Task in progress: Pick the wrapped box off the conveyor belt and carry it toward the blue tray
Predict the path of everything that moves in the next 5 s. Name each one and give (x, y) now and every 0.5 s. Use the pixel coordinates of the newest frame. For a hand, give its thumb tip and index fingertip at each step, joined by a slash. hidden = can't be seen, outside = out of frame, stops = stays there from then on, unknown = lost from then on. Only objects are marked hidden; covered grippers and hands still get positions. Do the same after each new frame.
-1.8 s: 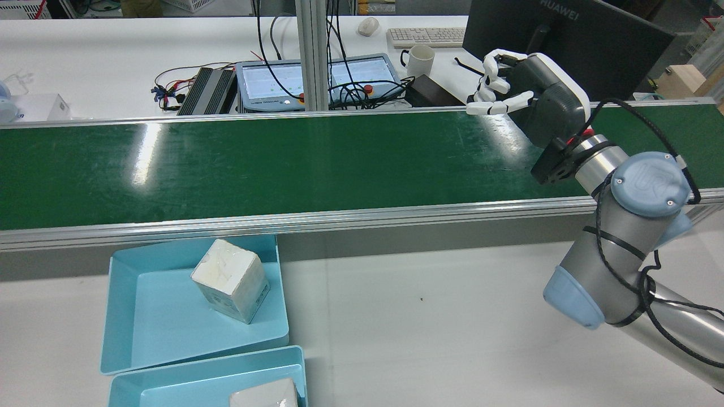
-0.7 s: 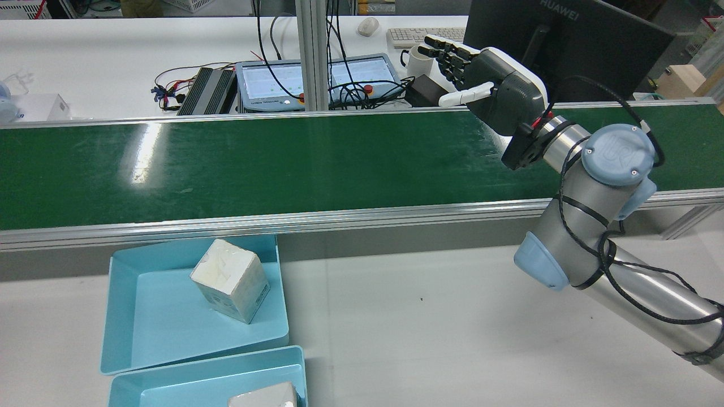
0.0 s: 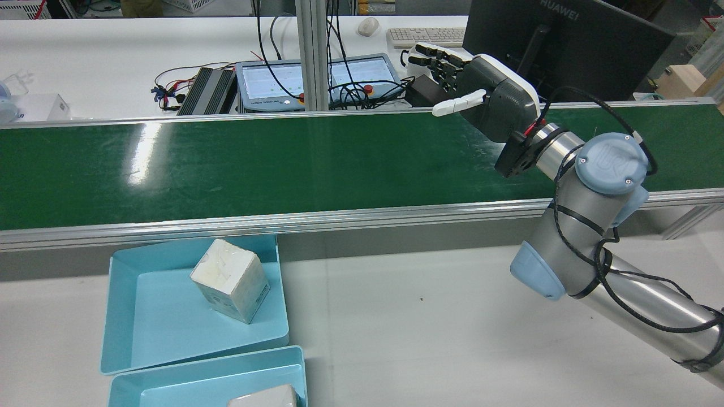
tall plastic-wrapped box: hidden hidden hidden (5, 162) (8, 160) (14, 153) (24, 146) (38, 142) (56, 140) (75, 139) (100, 137)
five-fingered robot hand: (432, 111)/(408, 59) (431, 109)/(406, 59) (428, 111)/(403, 61) (424, 114)/(400, 63) (421, 115)/(399, 64) (413, 124)/(393, 74) (401, 130)/(385, 77) (403, 129)/(396, 69) (408, 128)/(402, 67) (411, 129)/(403, 68) (410, 135)/(403, 74)

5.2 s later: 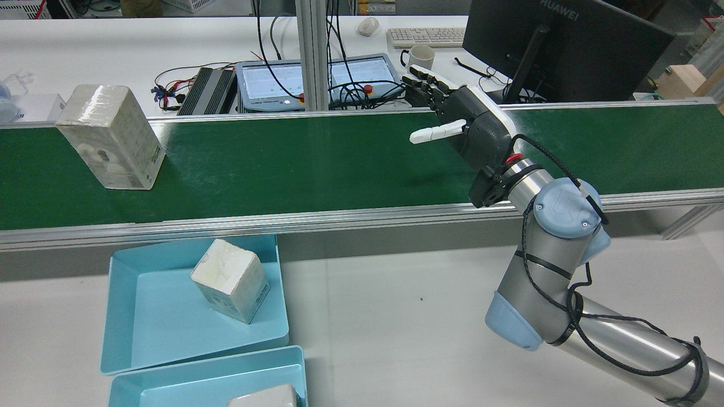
tall plastic-wrapped box: (111, 137) (136, 136) (157, 134) (181, 133) (204, 132) (227, 131) (248, 131) (271, 130) (291, 129) (314, 128) (337, 127)
five-fingered robot hand: (409, 138)/(402, 78) (408, 137)/(400, 77) (409, 139)/(400, 79) (408, 145)/(399, 84) (405, 144)/(395, 84) (404, 145)/(395, 85) (404, 146)/(395, 86) (404, 146)/(395, 86) (404, 147)/(396, 88) (401, 149)/(394, 92) (388, 152)/(385, 95)

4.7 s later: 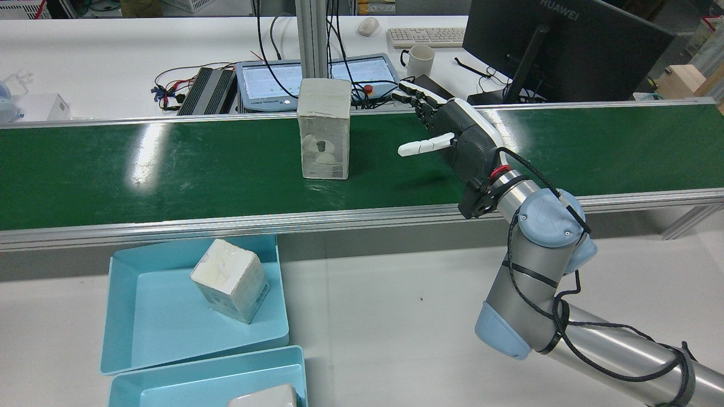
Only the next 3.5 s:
tall plastic-wrapped box: (325, 128) (347, 127) (347, 127) (346, 128) (313, 154) (239, 220) (184, 266) (147, 299)
five-fingered robot hand: (398, 150)/(391, 94) (379, 153)/(379, 96) (363, 152)/(366, 98) (347, 151)/(354, 100) (305, 178)/(315, 120) (233, 249)/(243, 174) (185, 300)/(184, 210) (158, 315)/(155, 222)

